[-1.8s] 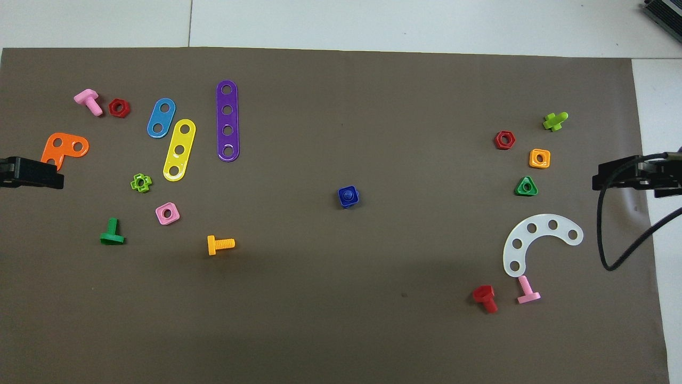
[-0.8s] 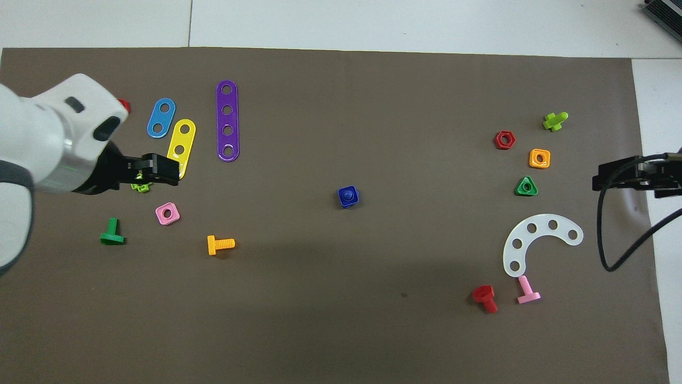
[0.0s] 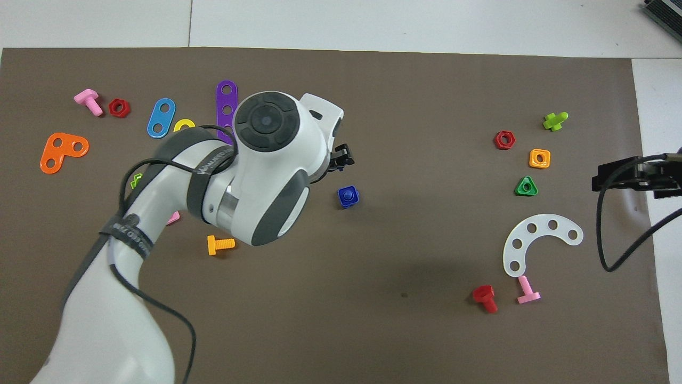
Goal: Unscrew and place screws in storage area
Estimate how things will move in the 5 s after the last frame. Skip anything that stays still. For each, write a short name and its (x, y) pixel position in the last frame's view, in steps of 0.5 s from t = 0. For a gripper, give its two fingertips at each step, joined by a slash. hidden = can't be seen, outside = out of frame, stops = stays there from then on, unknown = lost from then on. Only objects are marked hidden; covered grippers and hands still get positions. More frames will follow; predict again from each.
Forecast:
blue square nut: (348, 196) hidden hidden hidden hidden hidden (302, 154) (251, 183) (227, 194) stops
blue triangle-head screw: (347, 198) hidden hidden hidden hidden hidden (339, 183) (339, 183) (339, 183) hidden hidden
robot's left gripper: (337, 165)/(299, 178) (371, 176)/(337, 185) (364, 191)/(338, 197) (363, 194)/(340, 199) (357, 193)/(340, 197) (353, 183)/(335, 188) (312, 153)/(293, 158) (261, 180)/(242, 180) (238, 197)/(219, 195) (235, 189)/(214, 186) (211, 176)/(173, 172)
robot's right gripper: (656, 190)/(597, 184) (656, 190)/(597, 184) (656, 190)/(597, 184) (656, 191)/(597, 184) (656, 191)/(597, 184) (656, 192)/(597, 185) (656, 192)/(597, 186) (616, 174)/(558, 171) (434, 153)/(387, 149) (356, 162)/(316, 163) (351, 171)/(322, 172)

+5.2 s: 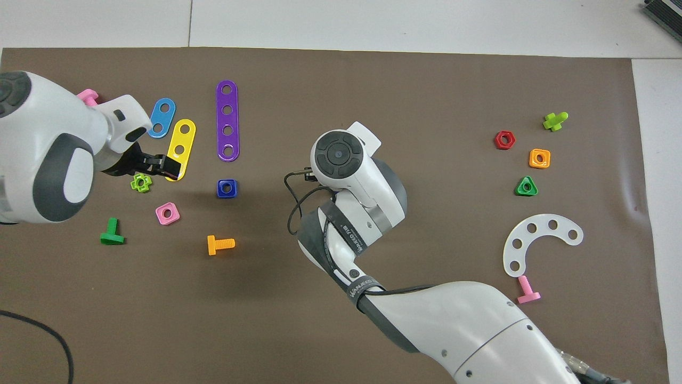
blue triangle-head screw: hidden hidden hidden hidden (467, 150) (493, 173) (495, 185) (489, 188) stops
robot's left gripper: (179, 174)/(139, 170) (109, 182)/(66, 181) (67, 195)/(9, 194) (71, 193)/(11, 192) (72, 193)/(11, 192) (71, 194)/(11, 194) (59, 194)/outside stops
robot's right gripper: (351, 174)/(327, 176) (348, 177)/(329, 179) (343, 177)/(336, 178) (361, 159)/(353, 159) (467, 139)/(459, 139) (500, 167)/(493, 168) (503, 181)/(496, 182) (503, 179)/(490, 180) (534, 161)/(494, 161) (599, 160)/(548, 155) outside/(618, 169)

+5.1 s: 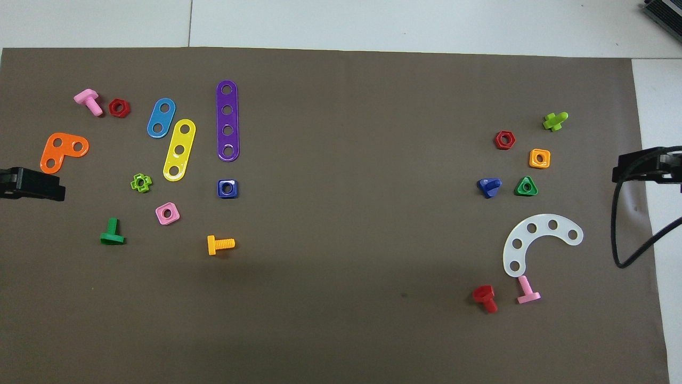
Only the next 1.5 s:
robot's right gripper: outside/(618, 175) (662, 191)/(600, 183) stops

